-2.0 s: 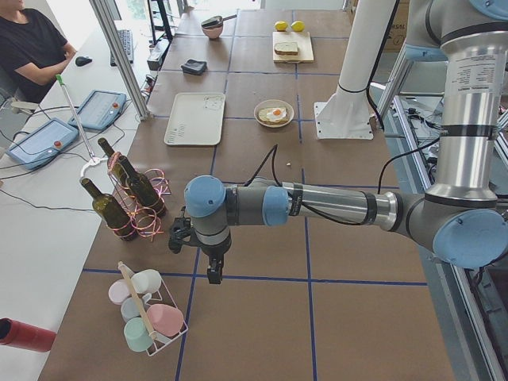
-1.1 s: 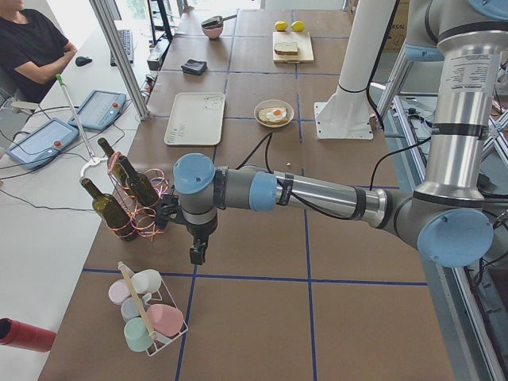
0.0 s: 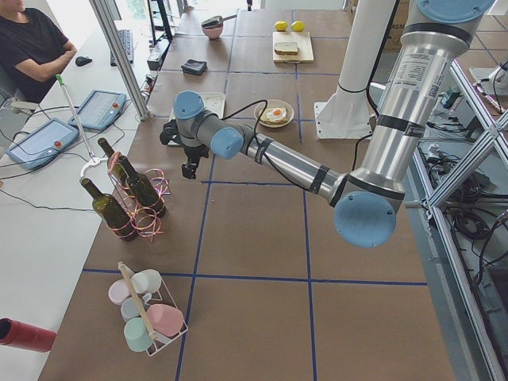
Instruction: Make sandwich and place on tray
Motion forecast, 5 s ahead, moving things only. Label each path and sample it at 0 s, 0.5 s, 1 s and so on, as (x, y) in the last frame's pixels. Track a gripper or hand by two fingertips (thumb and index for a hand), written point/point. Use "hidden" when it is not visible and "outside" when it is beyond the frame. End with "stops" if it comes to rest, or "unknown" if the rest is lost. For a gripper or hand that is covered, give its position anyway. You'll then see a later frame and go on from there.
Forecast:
bread slice: (286, 48) (286, 48) (286, 48) (286, 48) (286, 48) (286, 48) (286, 48) (285, 48) (281, 50) (271, 53) (267, 68)
robot's left gripper: (193, 180)/(205, 161) (203, 162)/(211, 143) (212, 154)/(218, 135) (218, 148)/(223, 129) stops
robot's right gripper: (251, 14)/(252, 10) (260, 21)/(261, 16) (273, 32)/(274, 26) (281, 44)/(282, 38) (286, 48)/(287, 42) (288, 49)/(289, 45) (289, 50)/(289, 47) (288, 49)/(288, 48) (284, 44)/(284, 44) (273, 49)/(273, 49) (269, 74)/(269, 74)

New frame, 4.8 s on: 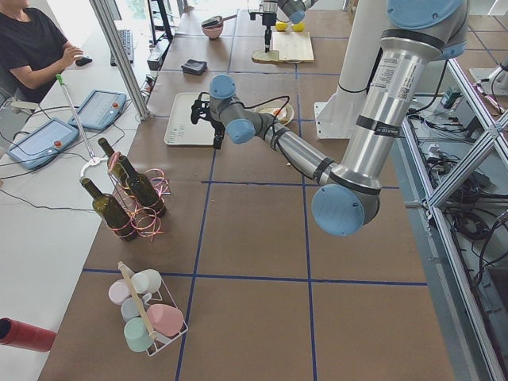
bread slice: (265, 56) (269, 84) (272, 105) (273, 109) hidden hidden hidden (273, 111) (272, 111) (270, 107) (266, 102)
round plate with egg toast: (274, 113) (274, 113) (274, 113) (274, 113) (274, 113) (274, 113) (274, 113) (274, 113) (274, 113) (271, 109) (268, 104)
human hand on the right: (75, 49)/(83, 51) (78, 52)/(87, 55) (81, 53)/(90, 57) (83, 52)/(91, 56) (91, 46)/(99, 49) (99, 41)/(107, 42) (110, 37)/(118, 37) (115, 33)/(123, 34) (104, 31)/(111, 31) (90, 37)/(97, 38) (74, 45)/(81, 46)
robot's left gripper: (219, 148)/(223, 129) (221, 147)/(224, 128) (221, 148)/(224, 129) (223, 146)/(227, 128) (240, 135)/(241, 118) (262, 134)/(261, 120) (274, 132)/(273, 122) (276, 131)/(275, 127) (279, 131)/(279, 127) (280, 127)/(280, 126) (271, 118)/(271, 117)
robot's right gripper: (268, 62)/(268, 61) (273, 90)/(273, 90) (274, 104)/(275, 104) (274, 106)/(274, 104) (263, 90)/(265, 84) (253, 74)/(254, 65) (247, 62)/(247, 54) (246, 60)/(247, 53) (246, 60)/(247, 52) (246, 59)/(247, 51) (244, 51)/(243, 43)

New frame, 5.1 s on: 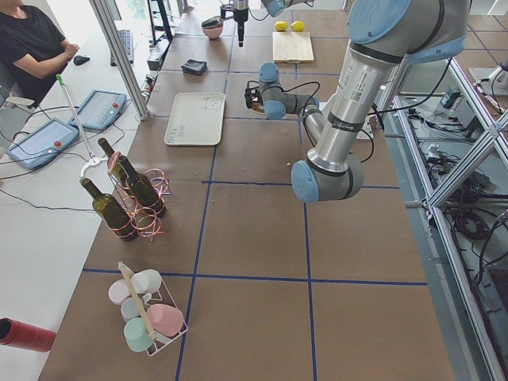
bread slice: (266, 102) (227, 101) (196, 101) (185, 104) (188, 107) (190, 109) stops
round plate with egg toast: (268, 103) (230, 102) (200, 102) (189, 107) (192, 110) (194, 113) stops
human hand on the right: (72, 46)/(79, 47) outside outside outside outside (70, 52)/(76, 55) (76, 54)/(84, 57) (82, 55)/(91, 57) (86, 54)/(94, 56) (89, 54)/(97, 55) (92, 54)/(100, 55)
human hand on the left: outside outside outside outside outside outside (50, 81)/(54, 85) (50, 79)/(52, 83) (51, 74)/(50, 78) (52, 69)/(47, 74) (52, 67)/(45, 72)
robot's left gripper: (268, 117)/(268, 116) (238, 112)/(237, 111) (214, 113)/(213, 112) (205, 118)/(205, 118) (209, 119)/(207, 117) (217, 130)/(211, 114) (206, 137)/(208, 120) (183, 155)/(193, 141) (175, 202)/(192, 185) (195, 248)/(210, 225) (201, 263)/(214, 238)
robot's right gripper: (243, 50)/(243, 41) (240, 34)/(237, 25) (240, 20)/(238, 12) (240, 16)/(238, 9) (239, 15)/(236, 8) (239, 13)/(237, 7) (246, 10)/(245, 4) (254, 8)/(254, 3) (256, 8)/(256, 3) stops

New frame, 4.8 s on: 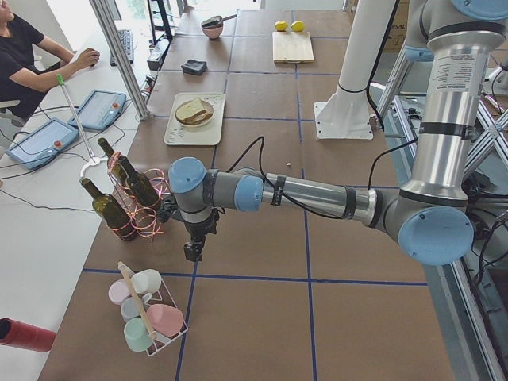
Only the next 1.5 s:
robot's left gripper: (199, 258)/(213, 234) (206, 265)/(217, 239) stops

